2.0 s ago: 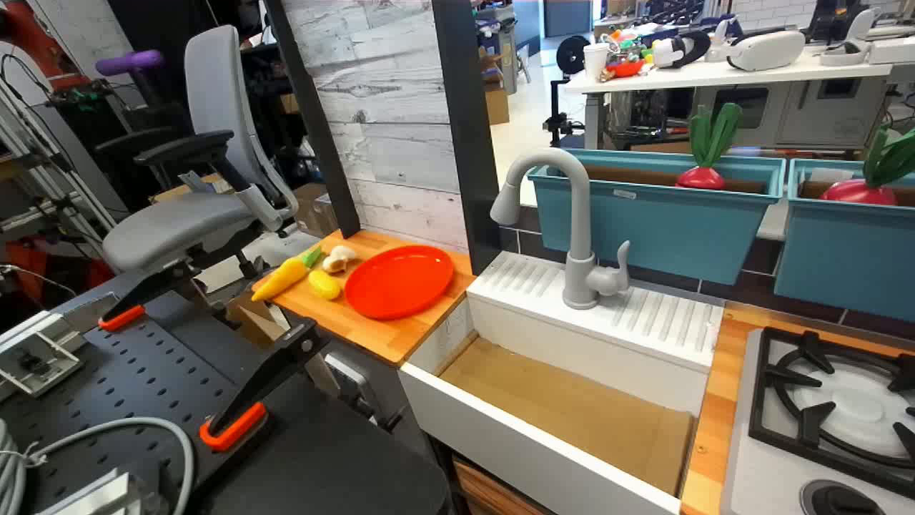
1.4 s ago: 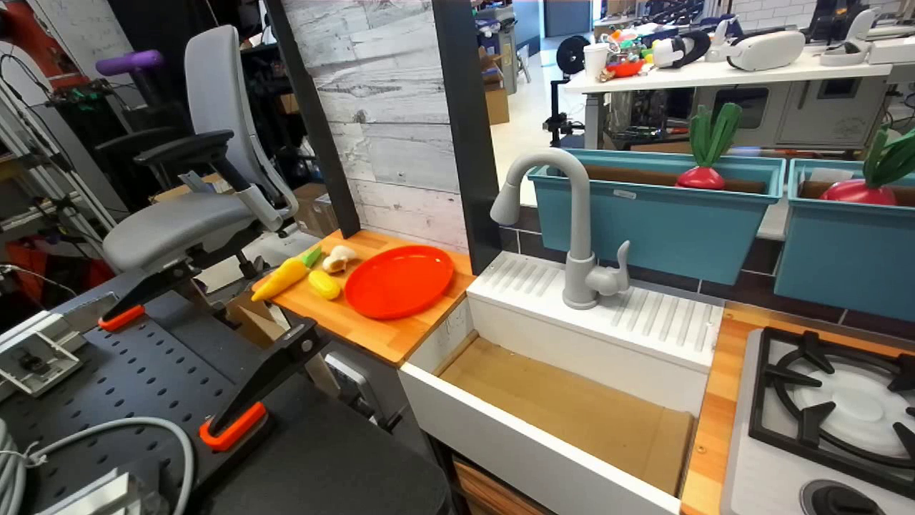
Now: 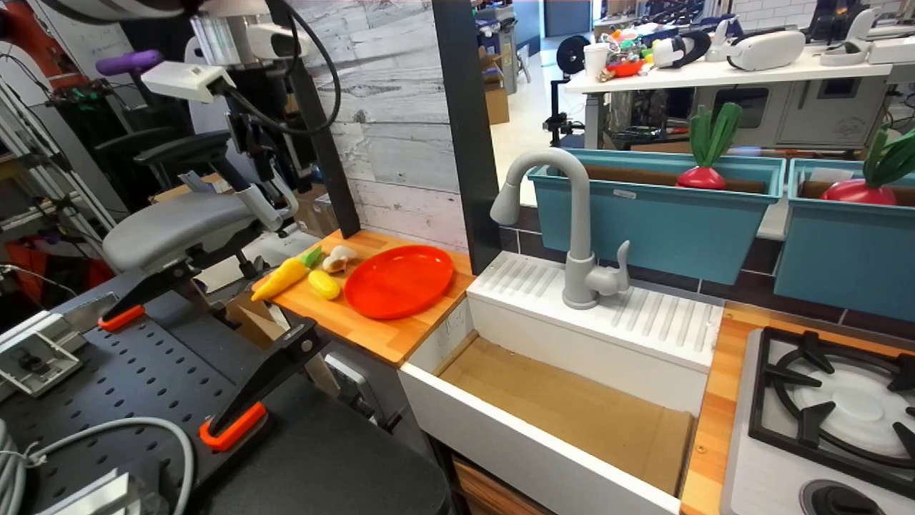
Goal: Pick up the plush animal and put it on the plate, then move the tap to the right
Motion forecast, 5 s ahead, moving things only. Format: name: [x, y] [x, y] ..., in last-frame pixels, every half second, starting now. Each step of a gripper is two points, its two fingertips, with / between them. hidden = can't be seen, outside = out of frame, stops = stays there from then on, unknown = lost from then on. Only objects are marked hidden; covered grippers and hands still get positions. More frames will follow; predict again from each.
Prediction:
small white plush animal: [339, 259] [339, 259] [339, 259] [338, 258] [341, 256] [357, 256] [374, 255] [385, 260] [385, 269] stops
gripper: [306, 191]/[271, 181] [326, 229]/[294, 218] [343, 248]/[316, 236] [348, 257]/[331, 249] [351, 255]/[347, 253] [360, 249]/[357, 248] [381, 248]/[378, 246] [399, 260]/[396, 258] [396, 271]/[385, 262] [394, 269]/[372, 254] [385, 272]/[364, 255]

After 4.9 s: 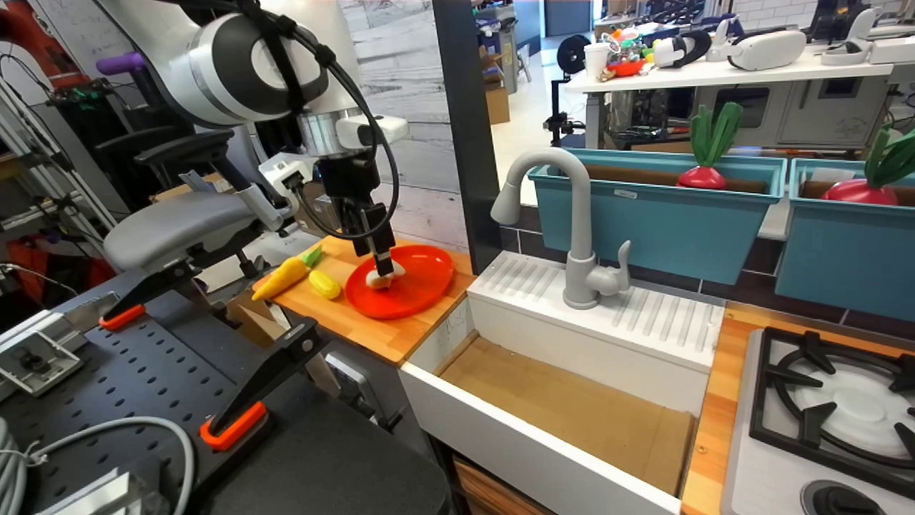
gripper: [385, 273]/[364, 256] [412, 247]/[394, 224] [454, 218]/[442, 187] [462, 198]/[457, 162] [481, 203]/[478, 164] [499, 215]/[499, 175] [510, 213]/[509, 184] [508, 211]/[506, 197] [509, 214]/[505, 202] [510, 220]/[503, 209] [514, 231]/[503, 219]

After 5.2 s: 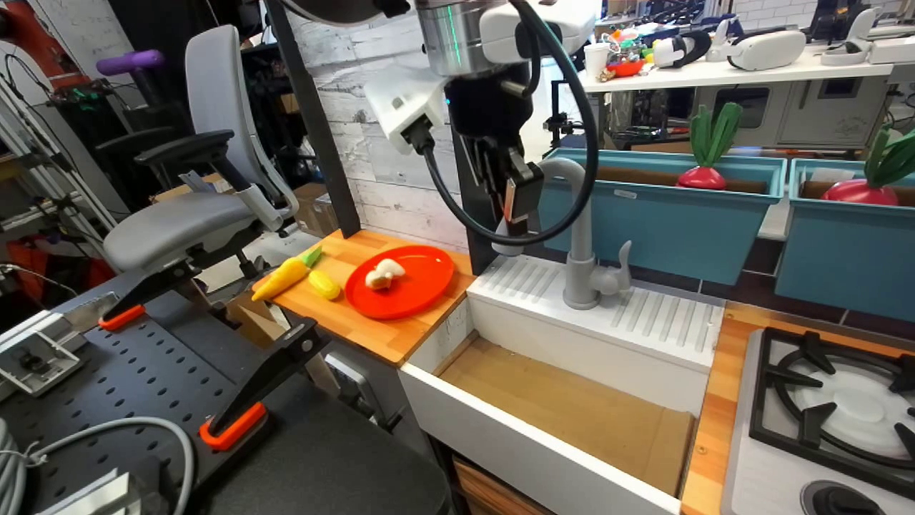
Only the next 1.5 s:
gripper: [516, 236]/[505, 223] [520, 243]/[506, 228] [539, 337]/[505, 288] [513, 344]/[481, 297]

